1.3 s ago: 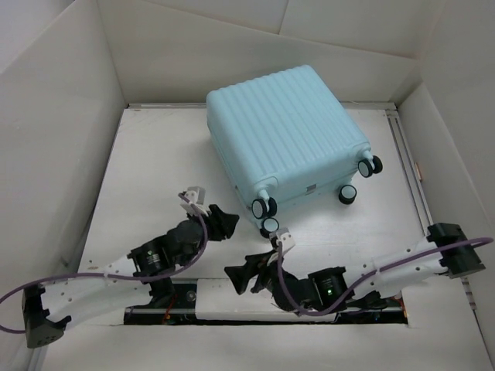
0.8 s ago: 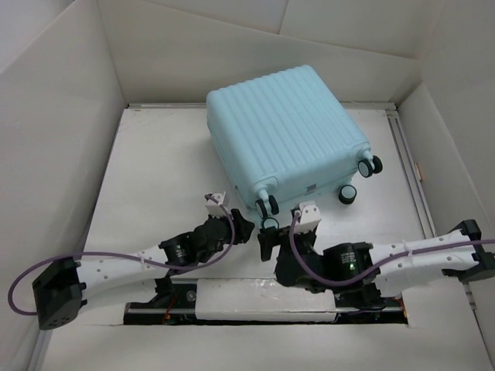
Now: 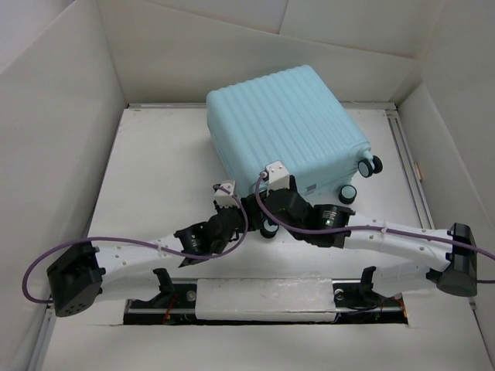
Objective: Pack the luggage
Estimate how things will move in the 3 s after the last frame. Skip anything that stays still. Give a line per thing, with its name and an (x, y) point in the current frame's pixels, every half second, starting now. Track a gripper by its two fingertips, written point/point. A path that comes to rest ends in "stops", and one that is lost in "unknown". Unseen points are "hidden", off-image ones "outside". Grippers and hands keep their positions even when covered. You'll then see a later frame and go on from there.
robot's left gripper: (243, 210)/(258, 210) (249, 208)/(254, 209) (246, 207)/(248, 207) (226, 191)/(228, 191) (196, 187)/(218, 177) (188, 194)/(210, 190) (182, 198)/(201, 200)
robot's right gripper: (254, 207)/(278, 195) (256, 198)/(270, 192) (257, 198)/(271, 192) (260, 201)/(273, 195) (256, 203)/(271, 195) (295, 192)/(319, 177) (360, 198)/(374, 187)

